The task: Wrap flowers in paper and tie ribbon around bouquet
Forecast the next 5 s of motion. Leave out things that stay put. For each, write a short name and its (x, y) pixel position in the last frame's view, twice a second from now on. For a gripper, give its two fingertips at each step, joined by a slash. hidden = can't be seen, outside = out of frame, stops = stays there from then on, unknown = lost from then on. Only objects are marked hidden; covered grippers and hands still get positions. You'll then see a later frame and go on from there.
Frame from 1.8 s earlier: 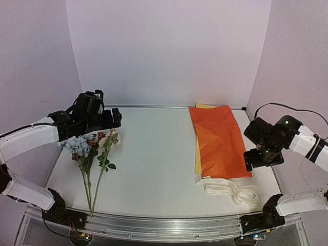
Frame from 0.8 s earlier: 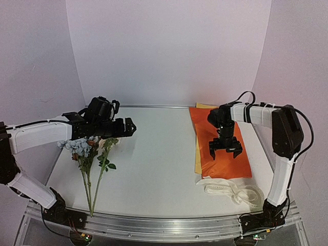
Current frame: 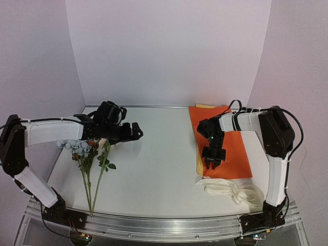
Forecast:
orange and yellow wrapping paper: (220, 142) (207, 147) (191, 149) (191, 149) (178, 143) (173, 145) (169, 148) (166, 151) (164, 152) (166, 152) (170, 151)
left gripper: (139, 138)/(143, 134) (140, 145)/(147, 141) (135, 158)/(148, 153) (147, 157)/(152, 154) (142, 152)/(144, 151) (127, 145)/(128, 143) (117, 143)/(119, 142) (117, 138)/(118, 136) (117, 133)/(119, 131) (114, 132)/(115, 130) (109, 132)/(111, 130)
right gripper: (209, 168)/(213, 169) (189, 167)/(191, 168) (169, 155)/(171, 156) (169, 154)/(171, 156) (175, 153)/(177, 155) (198, 172)/(201, 174) (205, 176)/(220, 178) (184, 165)/(204, 158) (173, 164)/(181, 159) (185, 162)/(188, 161) (205, 161)/(208, 161)

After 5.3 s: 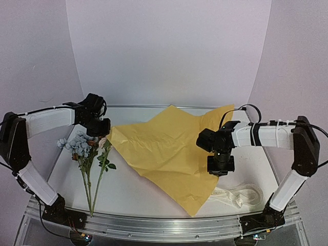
bunch of artificial flowers: (93, 159) (93, 159) (93, 159) (93, 159) (93, 159) (93, 159) (94, 158) (95, 158) (95, 157) (93, 153) (86, 140)
left gripper: (107, 135)/(109, 133) (108, 128)/(110, 127) (105, 129)/(108, 127) (80, 141)/(98, 132) (74, 153)/(98, 142) (78, 167)/(103, 158) (82, 182)/(107, 173) (83, 181)/(110, 171) (90, 179)/(109, 173) (98, 175)/(102, 174) (89, 165)/(93, 164)
right gripper: (216, 175)/(219, 175) (210, 182)/(214, 184) (214, 176)/(228, 177) (202, 169)/(219, 171) (196, 167)/(214, 169) (194, 167)/(212, 170) (191, 167)/(210, 171) (190, 167)/(209, 172) stops

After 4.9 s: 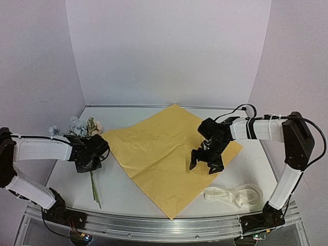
bunch of artificial flowers: (86, 147) (84, 114) (142, 95) (167, 110) (173, 127) (174, 128) (174, 128) (173, 128) (173, 129) (171, 130) (169, 131)
left gripper: (89, 171)/(93, 170) (88, 145)/(93, 143) (139, 124)/(143, 123) (166, 133)/(170, 133) (161, 139)/(180, 138) (136, 134)/(162, 128) (101, 164)/(127, 152) (111, 171)/(127, 163) (124, 175)/(128, 172) (123, 170)/(125, 168) (121, 169)/(123, 167)
right gripper: (191, 169)/(210, 174) (191, 170)/(210, 174) (206, 165)/(226, 168) (222, 175)/(242, 176) (222, 177)/(244, 178) (221, 178)/(242, 177) (216, 176)/(236, 174) (209, 178)/(225, 180) (202, 181)/(213, 185) (195, 205)/(210, 210) (178, 201)/(188, 228)

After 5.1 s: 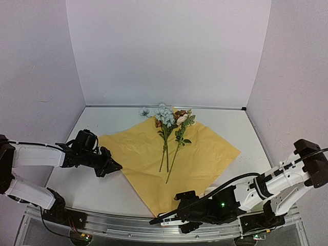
bunch of artificial flowers: (169, 131) (168, 133) (166, 136) stops
left gripper: (120, 169)/(122, 167) (115, 173)/(119, 169) (109, 176)/(116, 170) (104, 176)/(112, 169) (103, 163)/(112, 156) (122, 169)/(128, 164) (139, 174)/(143, 172) (141, 174)/(144, 172) (144, 173)/(147, 171) (144, 175)/(148, 173) (154, 169)/(157, 167)
right gripper: (175, 198)/(182, 232) (173, 203)/(179, 228) (170, 207)/(176, 225) (168, 202)/(173, 212) (165, 164)/(168, 166) (164, 154)/(167, 155) (163, 144)/(166, 146) (174, 149)/(183, 159) (188, 165)/(192, 165) (198, 179)/(202, 180) (203, 176)/(210, 176)

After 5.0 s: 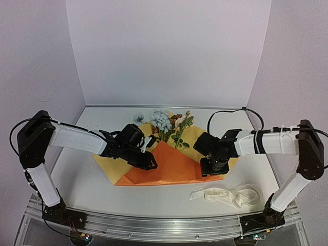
left gripper: (154, 169)/(157, 167) (181, 182)/(184, 179) (179, 181)/(183, 178) (177, 180)/(181, 177) (170, 181)/(173, 178) (153, 186)/(156, 184) (139, 189)/(142, 186) (125, 188)/(129, 187) (122, 188)/(126, 187) (124, 186)/(128, 185) (129, 180)/(133, 179)
right gripper: (203, 176)/(210, 175) (218, 178)/(228, 178) (210, 175)/(218, 177) (202, 172)/(209, 175) (194, 171)/(200, 175) (187, 174)/(193, 177) (192, 175)/(196, 177) (194, 174)/(198, 177) (196, 178)/(200, 180) (200, 180)/(204, 183) (208, 179)/(213, 183)

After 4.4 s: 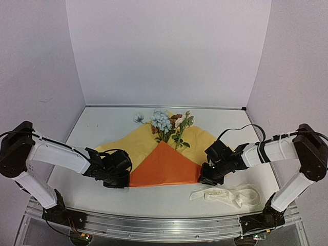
orange and yellow wrapping paper: (166, 156) (164, 157) (163, 158) (162, 158) (162, 158) (162, 158) (163, 158) (166, 160) (168, 164) (170, 166) (171, 166)
bunch of artificial flowers: (166, 137) (165, 138) (165, 138) (165, 138) (165, 138) (165, 138) (166, 139) (171, 140) (174, 143) (175, 145) (175, 145)
left gripper: (122, 188)/(126, 187) (128, 182)/(132, 181) (133, 176)/(137, 175) (158, 178)/(161, 175) (172, 180)/(175, 178) (176, 186)/(180, 183) (180, 185)/(184, 182) (184, 184)/(188, 181) (195, 172)/(198, 169) (194, 172)/(198, 170) (180, 179)/(184, 177)
right gripper: (198, 181)/(201, 183) (206, 179)/(211, 183) (214, 178)/(220, 183) (214, 179)/(220, 185) (213, 179)/(217, 183) (215, 181)/(217, 183) (217, 174)/(219, 176) (219, 171)/(221, 174) (218, 178)/(220, 180) (221, 179)/(224, 181) (223, 176)/(225, 179)

